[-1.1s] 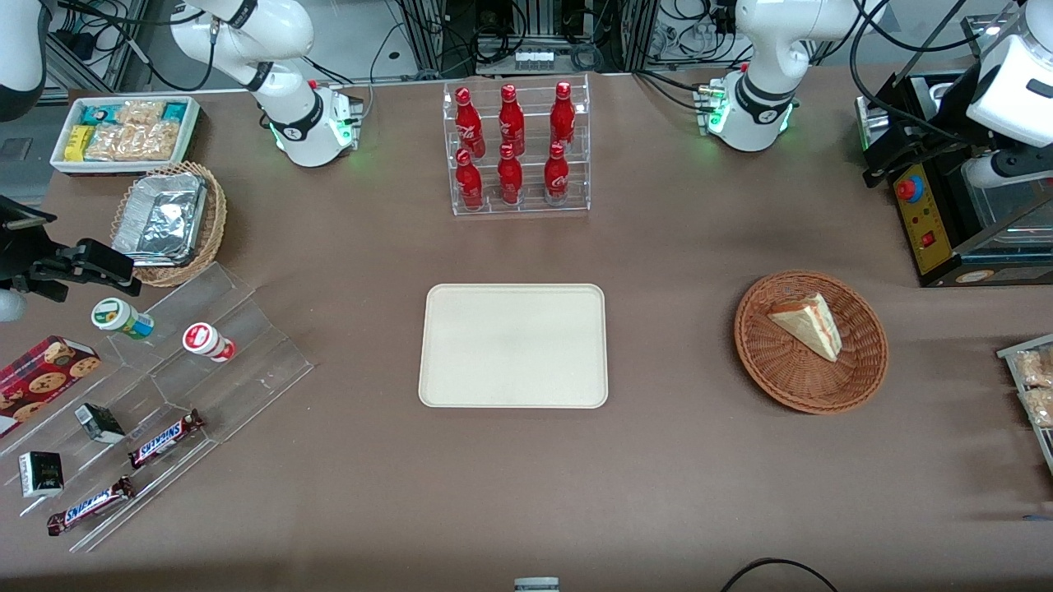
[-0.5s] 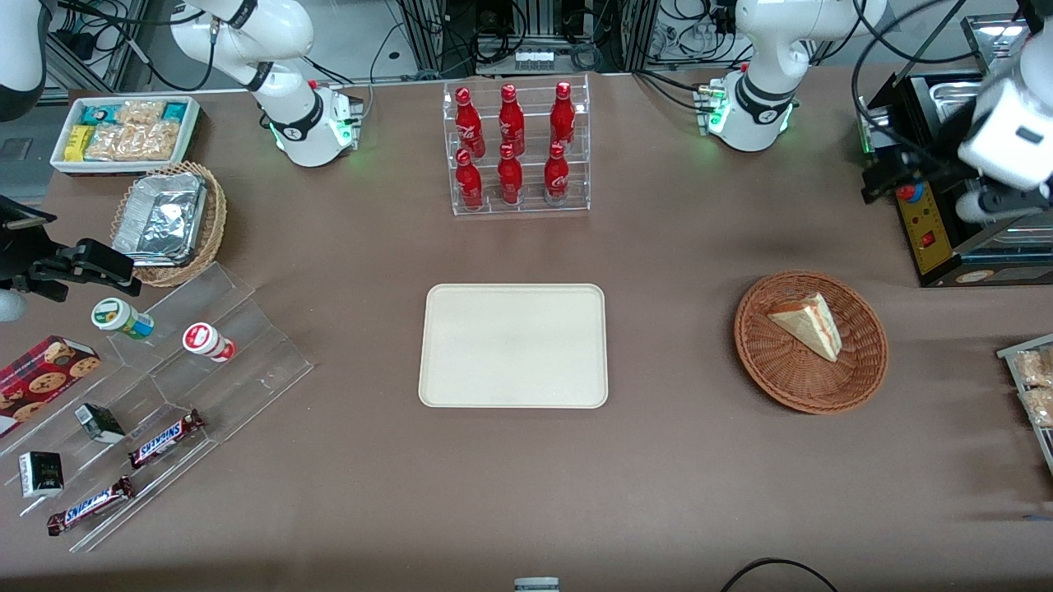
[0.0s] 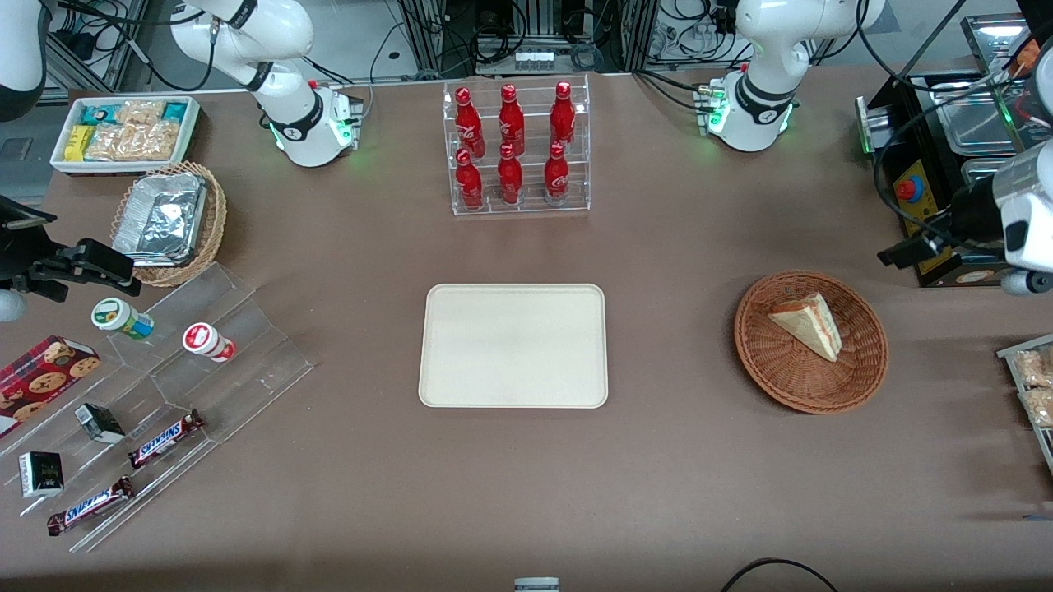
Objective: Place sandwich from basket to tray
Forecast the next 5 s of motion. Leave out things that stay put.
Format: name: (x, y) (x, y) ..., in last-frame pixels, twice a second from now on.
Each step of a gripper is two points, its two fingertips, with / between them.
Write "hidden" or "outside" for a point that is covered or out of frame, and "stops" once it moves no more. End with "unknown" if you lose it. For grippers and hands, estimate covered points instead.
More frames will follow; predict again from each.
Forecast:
triangular sandwich: (810, 324) (810, 324) (810, 324) (810, 324) (810, 324) (817, 321) (782, 311) (690, 315) (603, 325) (575, 329) (569, 329)
gripper: (884, 259)/(926, 226) (845, 309)/(865, 268) (820, 332)/(837, 293) (808, 336)/(824, 297) (805, 331)/(817, 301) (818, 316)/(821, 308) (781, 296)/(787, 289) (677, 295)/(684, 291) (591, 302)/(598, 300) (572, 312)/(579, 310) (568, 313)/(575, 312)

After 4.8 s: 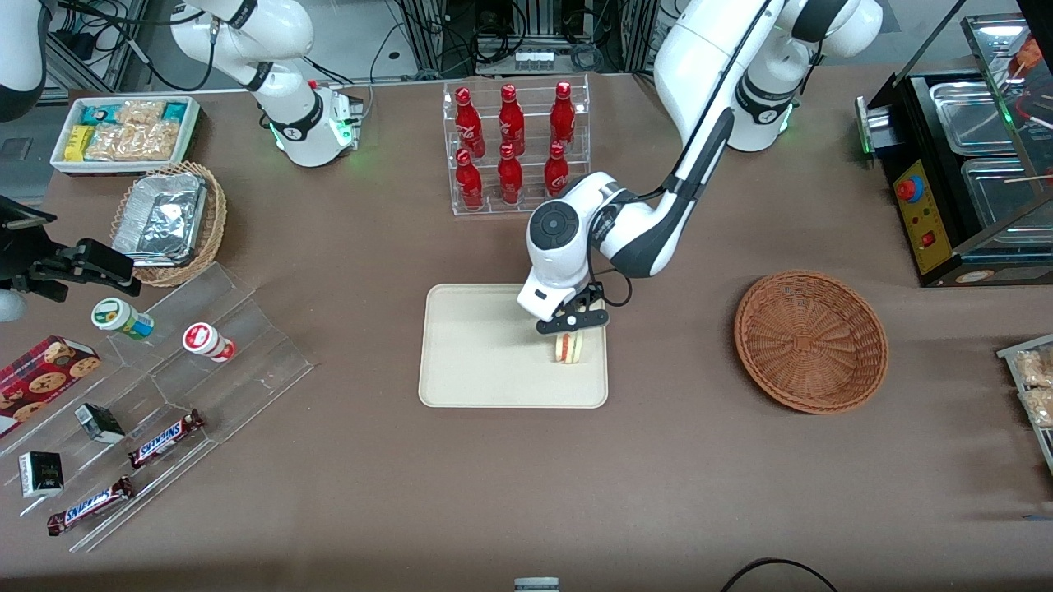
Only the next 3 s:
gripper: (568, 312)/(575, 311) (559, 319)/(583, 314) (564, 335)/(610, 318) (697, 318)/(746, 284) (797, 296)/(851, 264) (866, 274)/(922, 249) (849, 257)/(907, 240)

